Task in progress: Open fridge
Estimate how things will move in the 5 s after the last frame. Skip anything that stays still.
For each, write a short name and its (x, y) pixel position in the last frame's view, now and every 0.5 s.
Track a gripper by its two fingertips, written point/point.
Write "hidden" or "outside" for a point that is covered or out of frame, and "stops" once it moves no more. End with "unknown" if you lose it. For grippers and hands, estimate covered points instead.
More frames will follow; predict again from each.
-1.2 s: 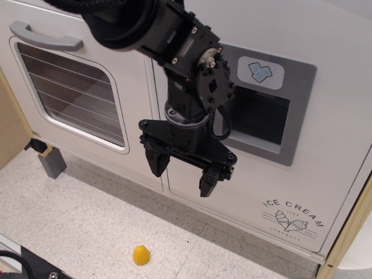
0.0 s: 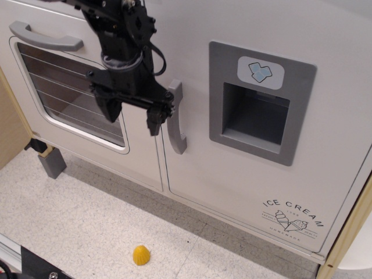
white toy fridge door: (259, 103) (259, 103) (259, 103) (257, 106) (245, 118) (245, 118) (245, 118) (245, 118) (244, 120) (243, 131) (246, 168)
black robot gripper: (112, 122)/(154, 135) (144, 113)/(181, 128) (157, 111)/(183, 121) (156, 120)/(170, 125) (142, 151)/(156, 156) (84, 125)/(113, 127) (26, 99)/(69, 99) (20, 60)/(69, 55) (54, 35)/(100, 24) (82, 50)/(124, 44) (70, 95)/(118, 112)

